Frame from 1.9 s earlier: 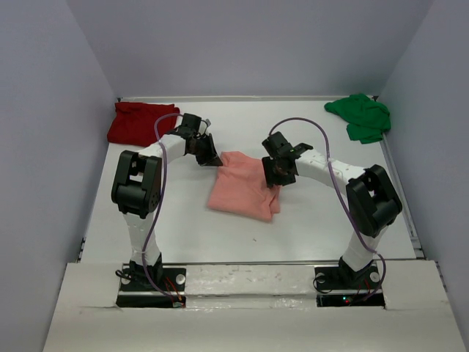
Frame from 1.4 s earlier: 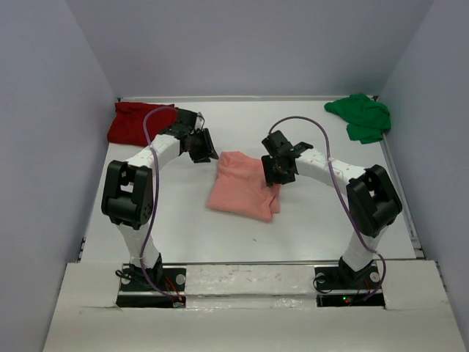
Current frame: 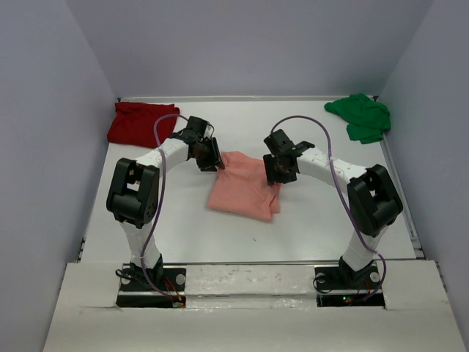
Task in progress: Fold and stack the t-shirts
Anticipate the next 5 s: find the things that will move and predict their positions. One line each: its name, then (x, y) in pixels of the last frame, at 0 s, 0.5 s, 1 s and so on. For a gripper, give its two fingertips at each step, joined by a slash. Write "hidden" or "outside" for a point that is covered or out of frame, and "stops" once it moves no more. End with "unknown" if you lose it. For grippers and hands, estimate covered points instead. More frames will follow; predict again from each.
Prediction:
folded pink t-shirt: (245, 186) (245, 186) (245, 186) (245, 186) (245, 186) (246, 186) (252, 185) (259, 183) (262, 179) (264, 173) (266, 167)
robot's left gripper: (218, 170)/(224, 167) (219, 168)/(224, 166) (222, 168)/(222, 168) (223, 168)/(223, 168) (224, 167)/(224, 167) (224, 167)/(224, 167) (231, 163)/(231, 163) (238, 156)/(238, 156) (241, 148)/(241, 148) (241, 144)/(241, 144) (240, 139)/(240, 139)
robot's right gripper: (272, 184)/(283, 182) (272, 183)/(284, 182) (272, 183)/(284, 182) (273, 183)/(284, 182) (270, 178)/(276, 177) (273, 178)/(273, 178) (283, 174)/(283, 174) (290, 169)/(290, 169) (294, 160)/(294, 160) (296, 155)/(296, 155) (298, 146)/(298, 146)

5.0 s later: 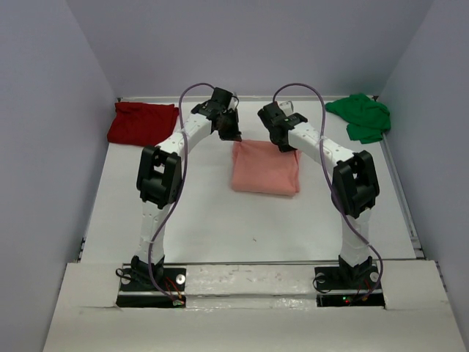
folded pink t-shirt: (266, 167) (267, 157) (264, 156) (267, 155) stops
robot's left gripper: (240, 139)/(240, 139) (241, 130)/(241, 130) (236, 135)/(236, 135) (236, 137)/(236, 137) (226, 139)/(236, 135) (218, 116)/(232, 112) (251, 140)/(251, 140) (255, 150)/(255, 150) (255, 157)/(255, 157) (252, 163)/(252, 163) (248, 166)/(248, 166)
robot's right gripper: (298, 147)/(298, 147) (296, 143)/(296, 143) (291, 142)/(291, 142) (293, 139)/(293, 139) (296, 138)/(309, 135) (302, 127)/(317, 124) (300, 147)/(300, 147) (294, 157)/(294, 157) (285, 156)/(285, 156) (300, 164)/(300, 164) (303, 169)/(303, 169)

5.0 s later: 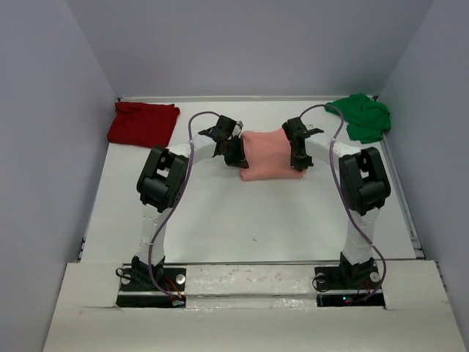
robot's left gripper: (248, 166)/(248, 166) (246, 166)/(246, 166) (247, 161)/(247, 161) (247, 161)/(247, 161) (251, 153)/(251, 153) (257, 148)/(257, 148) (254, 152)/(254, 152) (252, 152)/(252, 152) (246, 147)/(247, 147) (227, 147)/(238, 145) (222, 169)/(230, 165)
robot's right gripper: (303, 169)/(303, 169) (297, 135)/(297, 135) (284, 156)/(284, 156) (282, 180)/(282, 180) (278, 145)/(278, 145) (282, 154)/(282, 154) (295, 144)/(295, 144) (292, 152)/(292, 152) (295, 140)/(295, 140) (300, 133)/(314, 133) (299, 149)/(313, 148)

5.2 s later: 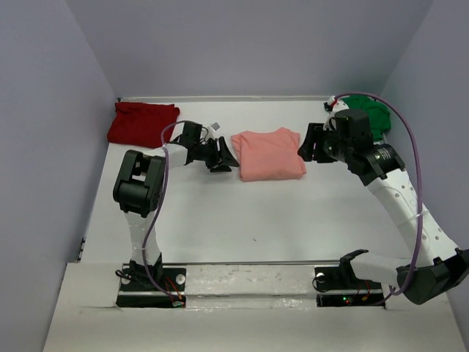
folded pink t-shirt: (269, 155) (269, 155) (269, 155) (271, 155) (272, 155) (267, 153) (242, 141) (219, 133) (223, 136) (247, 155) (274, 178)
robot's left gripper: (232, 169)/(239, 164) (235, 168)/(244, 160) (236, 163)/(245, 154) (244, 163)/(254, 156) (247, 164)/(250, 162) (244, 161)/(244, 161) (218, 137)/(218, 137) (197, 127)/(197, 127) (200, 145)/(200, 145) (229, 162)/(229, 162) (259, 191)/(259, 191)
robot's right gripper: (298, 151)/(311, 151) (301, 150)/(314, 149) (301, 147)/(314, 146) (299, 147)/(313, 146) (301, 146)/(315, 145) (302, 144)/(317, 143) (299, 148)/(313, 147) (297, 151)/(311, 150) (296, 150)/(309, 149) (291, 152)/(305, 151) (290, 152)/(303, 151)

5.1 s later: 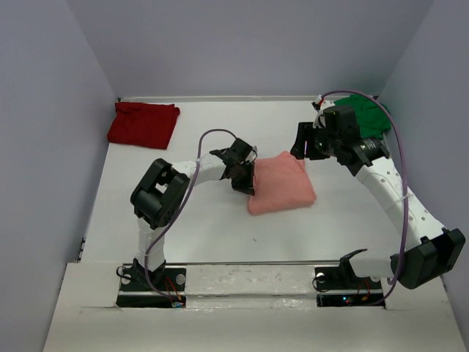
folded pink t-shirt: (281, 184) (257, 179) (256, 179) (256, 179) (256, 179) (258, 178) (259, 178) (256, 176) (238, 162) (219, 140) (197, 126)
robot's left gripper: (253, 193)/(253, 193) (229, 176)/(232, 176) (214, 178)/(235, 174) (217, 171)/(232, 164) (226, 178)/(238, 171) (232, 177)/(242, 170) (233, 176)/(235, 175) (232, 174)/(232, 174) (214, 156)/(214, 156) (202, 117)/(202, 117) (181, 110)/(182, 110)
robot's right gripper: (290, 151)/(304, 151) (291, 152)/(303, 151) (291, 152)/(302, 152) (292, 151)/(303, 151) (293, 151)/(304, 150) (294, 150)/(306, 149) (294, 150)/(306, 149) (294, 150)/(306, 149) (303, 150)/(304, 150) (309, 154)/(309, 154) (309, 155)/(309, 155)

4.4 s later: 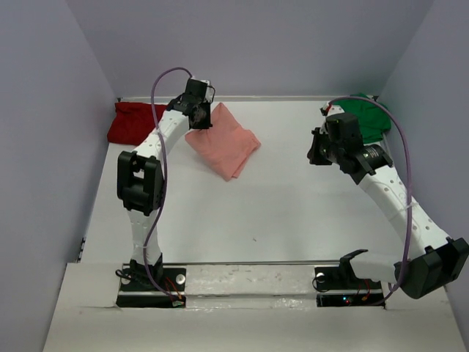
folded pink t-shirt: (223, 142) (200, 128) (186, 119) (169, 114) (156, 109) (159, 108) (162, 107) (162, 105) (161, 103) (155, 102) (149, 106)
robot's left gripper: (206, 127)/(206, 127) (186, 107)/(186, 107) (171, 108)/(171, 108) (154, 105)/(154, 105) (135, 97)/(136, 97) (145, 95)/(145, 95) (153, 94)/(153, 94) (151, 92)/(152, 92) (150, 90)/(150, 90) (143, 90)/(144, 90) (130, 92)/(130, 92)
robot's right gripper: (309, 154)/(309, 154) (309, 155)/(309, 155) (309, 155)/(309, 155) (305, 157)/(305, 157) (301, 162)/(301, 162) (299, 164)/(299, 164) (299, 167)/(299, 167) (297, 168)/(297, 168) stops

